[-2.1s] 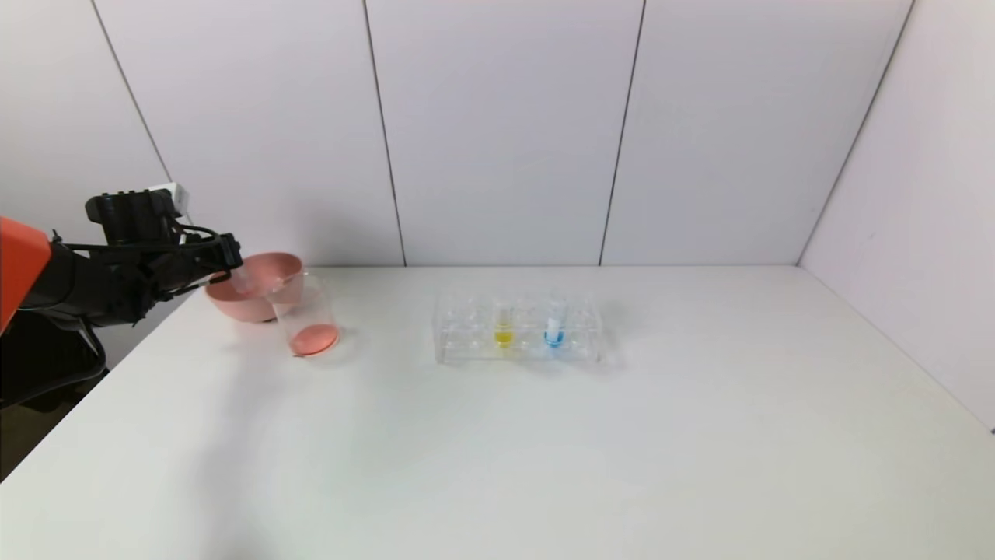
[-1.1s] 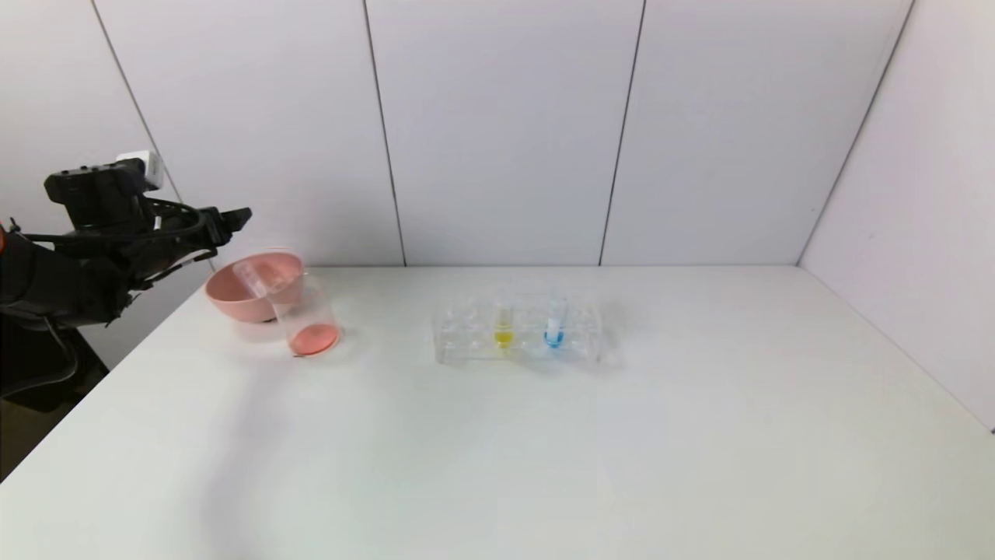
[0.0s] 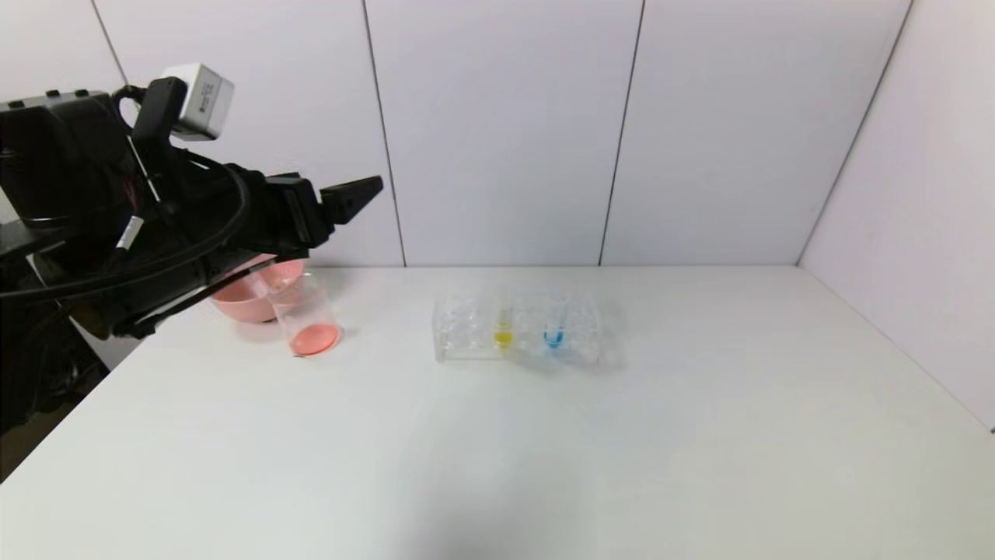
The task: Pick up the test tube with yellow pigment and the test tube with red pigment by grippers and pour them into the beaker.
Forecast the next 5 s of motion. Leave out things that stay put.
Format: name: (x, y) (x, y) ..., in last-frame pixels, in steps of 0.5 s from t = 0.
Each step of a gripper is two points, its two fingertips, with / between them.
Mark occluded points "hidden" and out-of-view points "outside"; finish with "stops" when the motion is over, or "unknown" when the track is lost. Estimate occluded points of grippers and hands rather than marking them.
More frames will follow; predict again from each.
robot's left gripper: (298, 179)/(372, 181) (373, 227)/(458, 247) (380, 257)/(463, 281) (402, 271)/(482, 294) (430, 296)/(506, 315) (458, 295)/(530, 310) (461, 292)/(528, 303) stops

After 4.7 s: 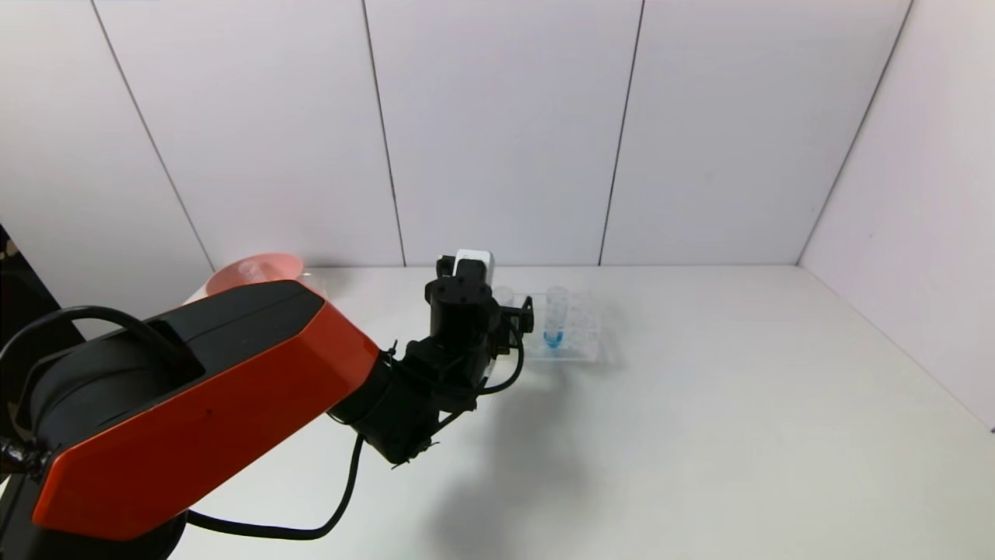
test tube with yellow pigment: (504, 319) (504, 319) (503, 319) (502, 319) (500, 311) (497, 297) (493, 283) (479, 264) (427, 232) (371, 205) (295, 195)
robot's left gripper: (464, 294)/(526, 300) (468, 295)/(522, 301) (488, 297)/(504, 299) (487, 296)/(502, 298) (486, 289)/(503, 291) (487, 279)/(504, 281) (490, 267)/(508, 269) (485, 247)/(504, 249) (451, 213)/(471, 217) (366, 183)/(387, 185) (282, 175)/(303, 175)

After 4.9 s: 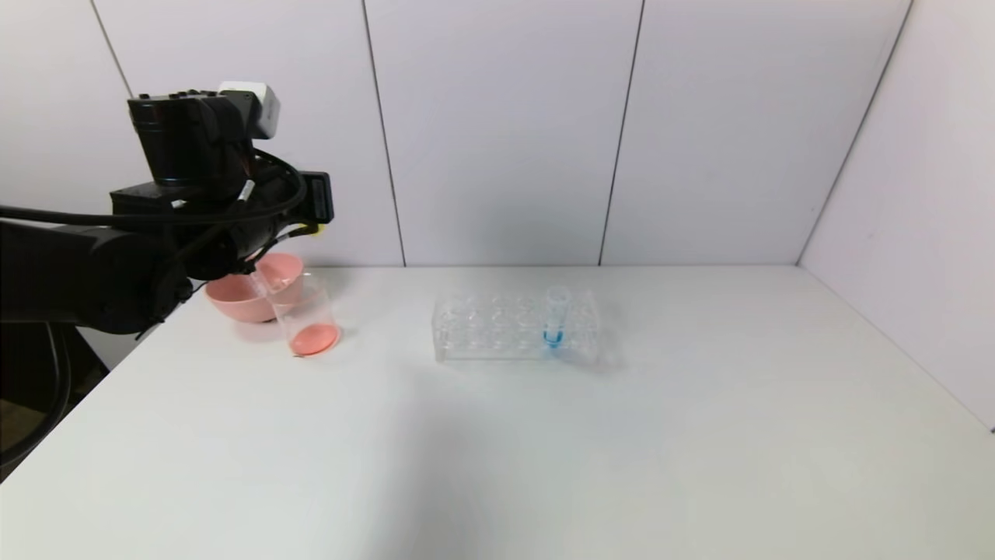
test tube with yellow pigment: (306, 194) (225, 199) (180, 229) (205, 245) (221, 258) stops
robot's left gripper: (293, 177)/(314, 177) (206, 180)/(228, 180) (165, 216)/(187, 214) (192, 230)/(212, 228) (210, 248)/(228, 245) (212, 246)/(230, 244) (224, 234)/(241, 235) (222, 238)/(237, 243) (221, 240)/(235, 247) (234, 239)/(246, 247) (232, 242)/(243, 251)

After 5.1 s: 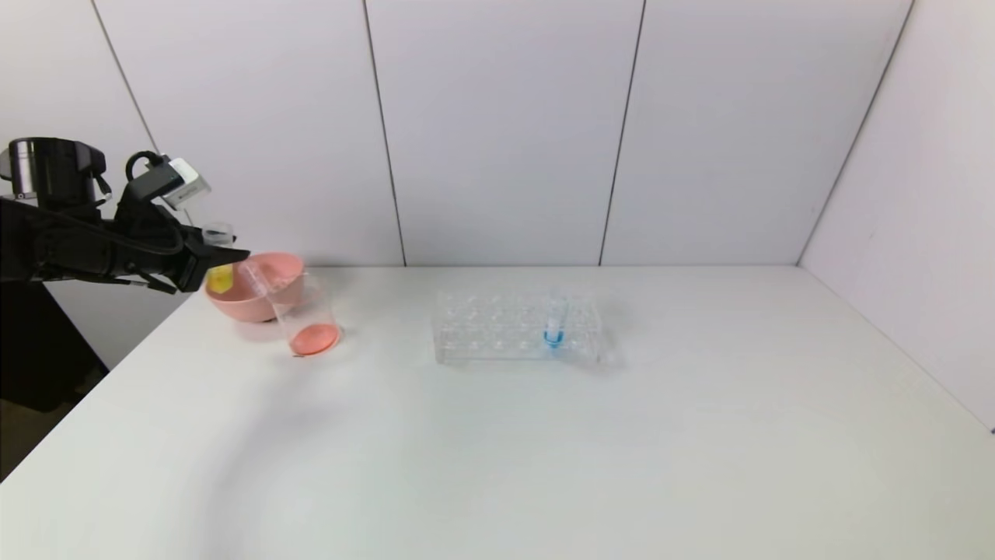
robot's left gripper: (230, 242)/(241, 252) (222, 240)/(232, 252) (223, 238)/(230, 254) (234, 248)/(237, 264) (243, 251)/(243, 267) (246, 256)/(244, 272) (245, 256)/(242, 272) (247, 259)/(244, 275) (237, 272)/(234, 288) stops

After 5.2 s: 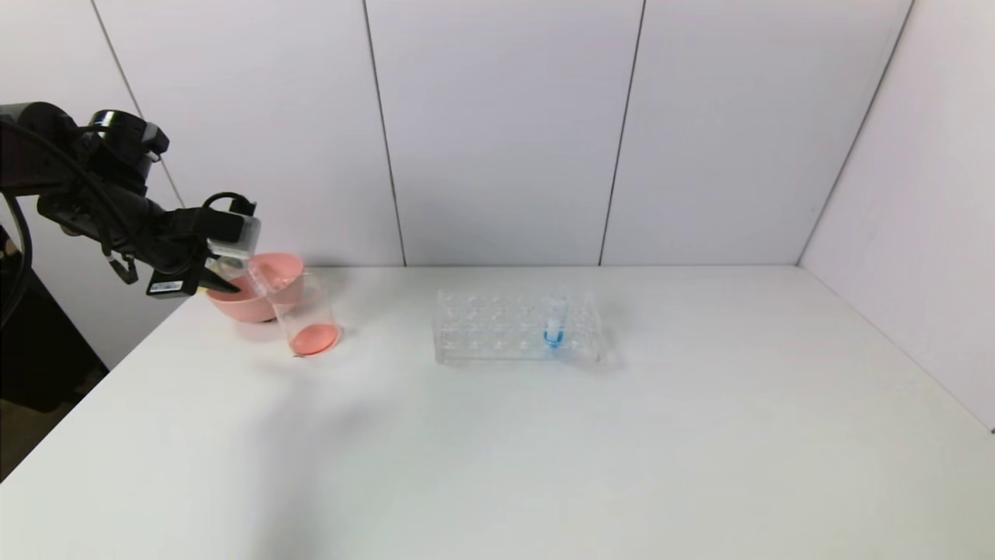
test tube with yellow pigment: (221, 272) (228, 271) (238, 269) (242, 269) (246, 269) (249, 271) stops
robot's left gripper: (239, 269)/(235, 285) (245, 270)/(240, 286) (247, 270)/(243, 286) (251, 271)/(246, 287) (256, 270)/(251, 285) (258, 270)/(253, 285) (256, 277)/(251, 293) (260, 279)/(254, 295) (260, 279)/(255, 294) (257, 280)/(252, 295) (250, 282)/(245, 298)

